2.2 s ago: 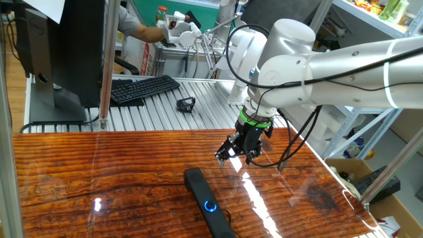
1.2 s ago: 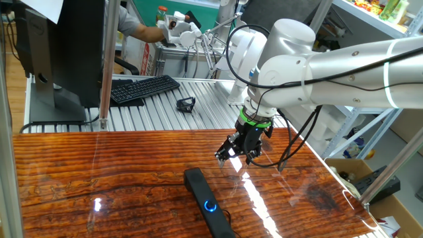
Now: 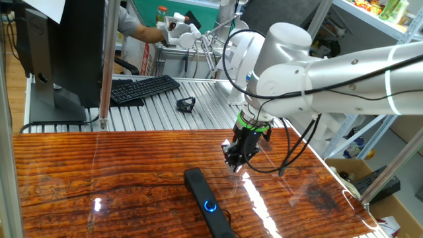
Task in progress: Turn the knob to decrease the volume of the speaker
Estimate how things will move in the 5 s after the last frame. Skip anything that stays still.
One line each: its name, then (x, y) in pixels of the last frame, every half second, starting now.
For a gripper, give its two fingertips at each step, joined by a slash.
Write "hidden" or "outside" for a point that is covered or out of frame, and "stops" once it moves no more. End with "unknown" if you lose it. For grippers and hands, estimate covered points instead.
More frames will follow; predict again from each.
gripper: (228, 173)/(232, 172) (230, 174)/(230, 174) (232, 180)/(232, 180) (233, 188)/(233, 188) (228, 195)/(228, 195) (222, 203)/(222, 203) (220, 207)/(220, 207) (221, 210)/(221, 210) stops

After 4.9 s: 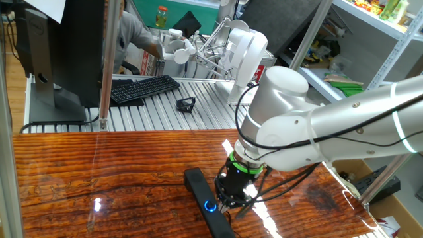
gripper: (220, 212)/(220, 212) (220, 212)/(220, 212) (220, 212)/(220, 212) (219, 211)/(219, 211) (218, 211)/(218, 211) (218, 210)/(218, 210) (218, 210)/(218, 210) (215, 208)/(215, 208) (212, 206)/(212, 206) (210, 204)/(210, 204) (209, 202)/(209, 202)

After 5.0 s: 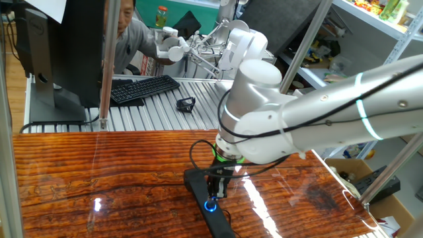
gripper: (208, 202)/(208, 202) (208, 202)/(208, 202) (207, 202)/(207, 202) (207, 199)/(207, 205) (208, 197)/(208, 207) (208, 197)/(209, 207) (209, 198)/(209, 208) stops

